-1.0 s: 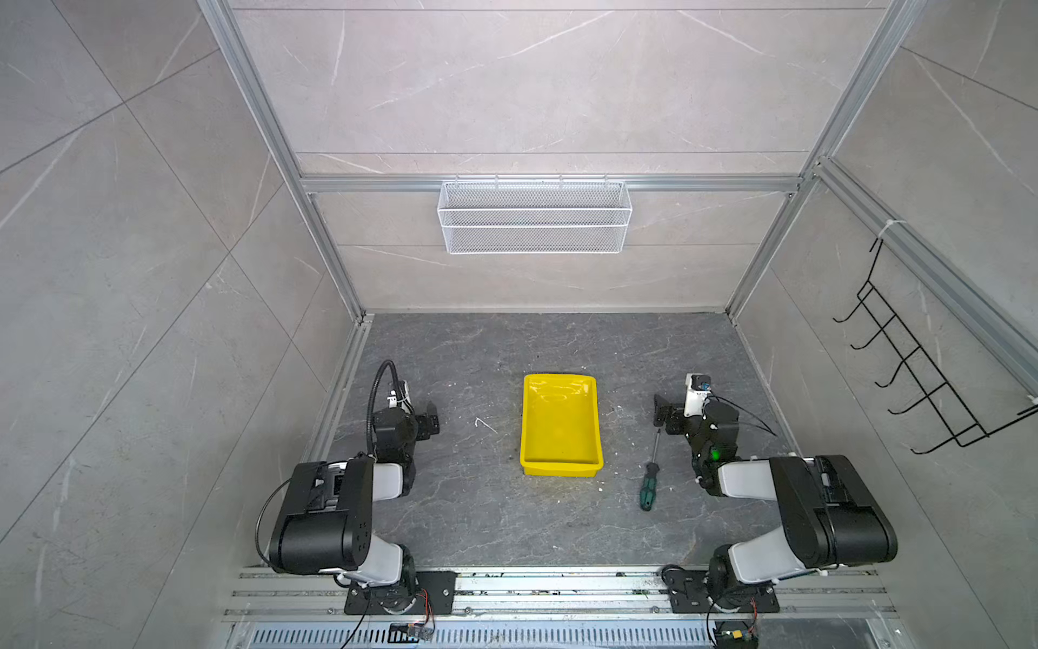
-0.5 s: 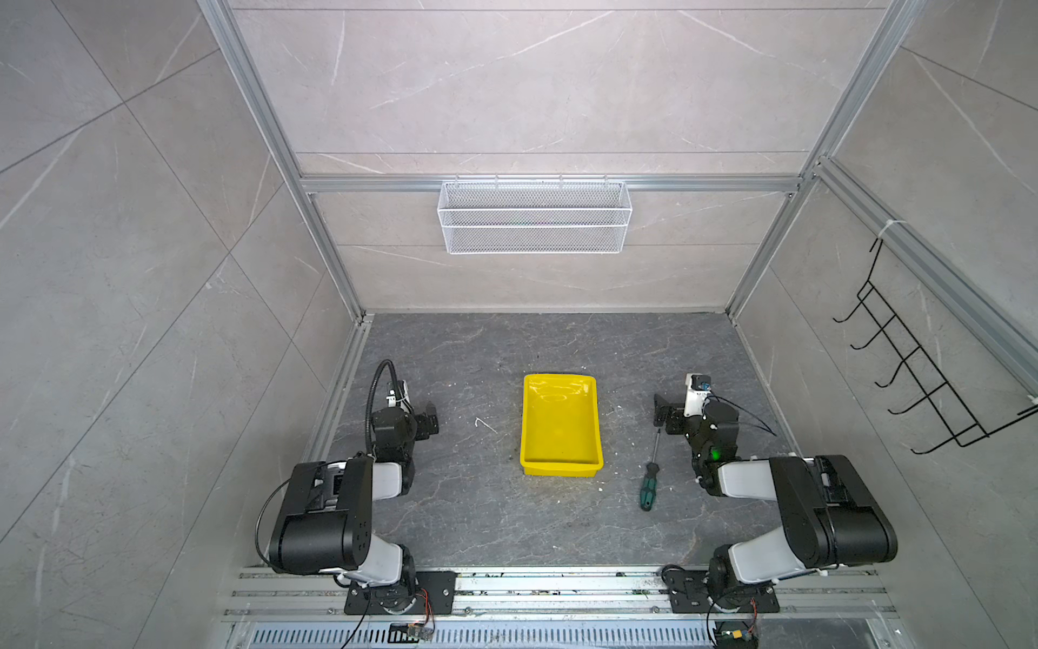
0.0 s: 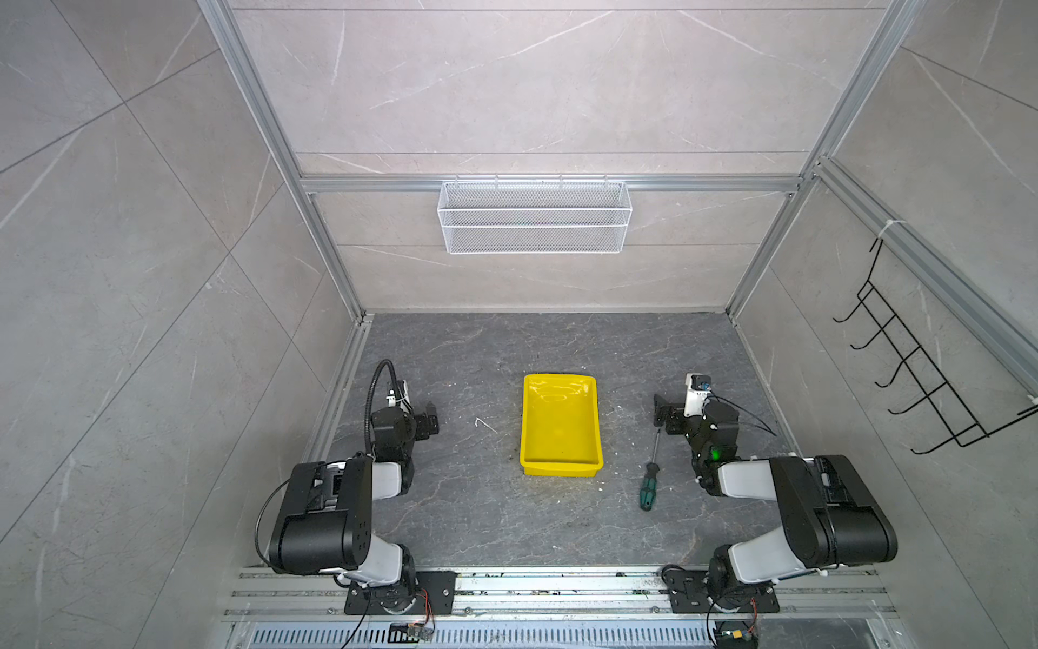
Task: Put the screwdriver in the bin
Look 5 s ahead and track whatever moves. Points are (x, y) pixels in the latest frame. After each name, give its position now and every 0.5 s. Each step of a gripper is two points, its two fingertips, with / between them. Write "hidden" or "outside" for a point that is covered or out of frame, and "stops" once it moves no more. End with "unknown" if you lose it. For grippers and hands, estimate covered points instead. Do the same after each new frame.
green-handled screwdriver: (650, 475) (650, 475) (650, 475) (650, 475) (650, 475) (650, 475) (650, 475) (650, 475) (650, 475) (645, 458) (636, 425)
left gripper: (438, 432)/(435, 412) (430, 420)/(427, 399) (430, 410)/(424, 388) (430, 399)/(421, 377) (434, 401)/(425, 377) (440, 407)/(432, 385) stops
right gripper: (654, 422)/(655, 401) (654, 422)/(655, 401) (655, 419)/(652, 399) (656, 416)/(650, 397) (647, 447)/(648, 430) (640, 473)/(653, 461) (642, 478)/(658, 474) (641, 479)/(659, 478) (641, 477)/(657, 479) (637, 460)/(652, 460) (629, 431)/(644, 430)

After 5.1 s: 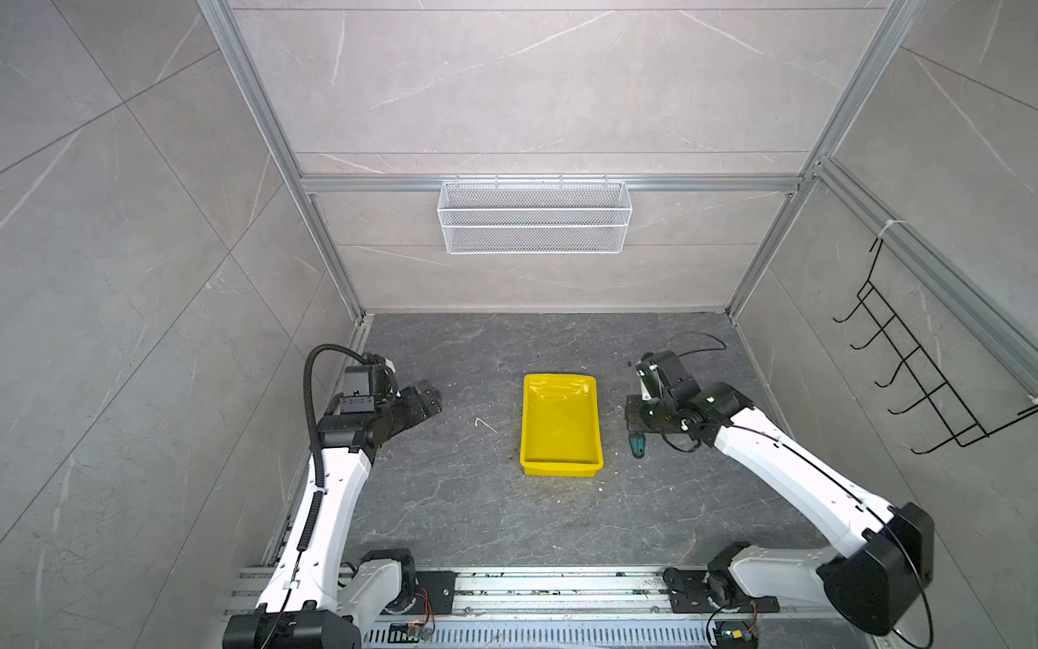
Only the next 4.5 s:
green-handled screwdriver: (634, 419) (576, 414) (561, 427) stops
left gripper: (439, 409)/(431, 386) (439, 409)/(431, 386) (439, 409)/(431, 386) (439, 409)/(431, 386) (439, 410)/(432, 387) (439, 412)/(433, 389) (441, 427)/(436, 404) stops
right gripper: (628, 425)/(642, 423) (567, 420)/(583, 417) (551, 432)/(568, 427) (550, 440)/(568, 435) (573, 426)/(586, 414) (614, 400)/(615, 380) (648, 410)/(650, 388) (655, 420)/(660, 400) stops

